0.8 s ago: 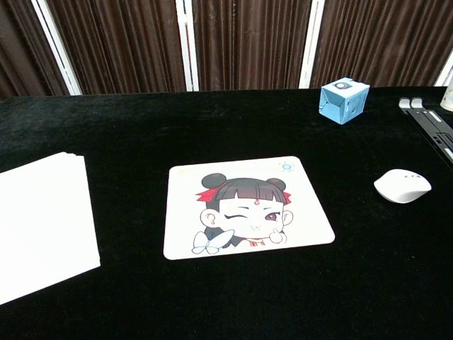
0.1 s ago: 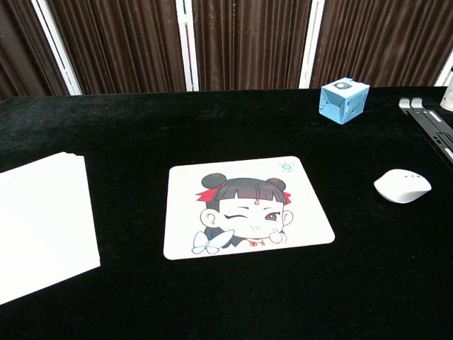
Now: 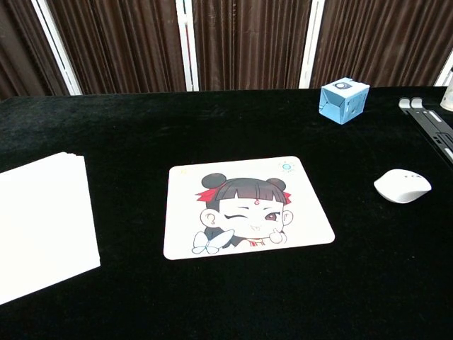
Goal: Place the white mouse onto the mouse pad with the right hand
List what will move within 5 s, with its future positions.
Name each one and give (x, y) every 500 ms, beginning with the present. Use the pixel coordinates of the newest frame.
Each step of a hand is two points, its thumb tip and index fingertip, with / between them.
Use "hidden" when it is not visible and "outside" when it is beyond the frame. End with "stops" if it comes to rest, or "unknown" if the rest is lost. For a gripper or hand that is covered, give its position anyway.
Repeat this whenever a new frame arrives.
white computer mouse: (402, 186) (402, 186) (402, 186) (402, 186) (401, 185) (399, 183) (395, 180) (385, 173) (344, 154) (296, 147) (260, 165)
right robot hand: outside outside (446, 171)/(410, 102) (434, 182)/(392, 126) (418, 191)/(379, 144) (412, 194)/(373, 156) (407, 194)/(377, 165) (395, 189)/(371, 160) (356, 171)/(327, 142) (312, 162)/(277, 137) (278, 176)/(241, 158)

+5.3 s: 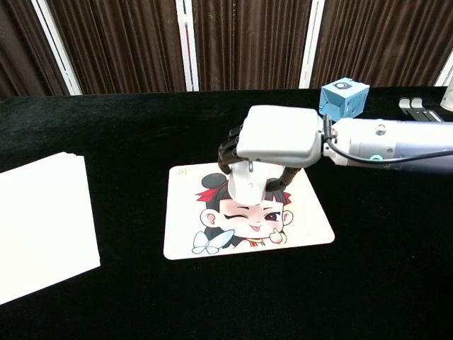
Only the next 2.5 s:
white computer mouse: (248, 180) (242, 198) (241, 212) (242, 210) (239, 207) (239, 207)
right robot hand: (266, 188)/(229, 173) (261, 202)/(222, 191) (260, 212)/(221, 205) (263, 214)/(218, 203) (269, 202)/(201, 179) (290, 169)/(225, 139)

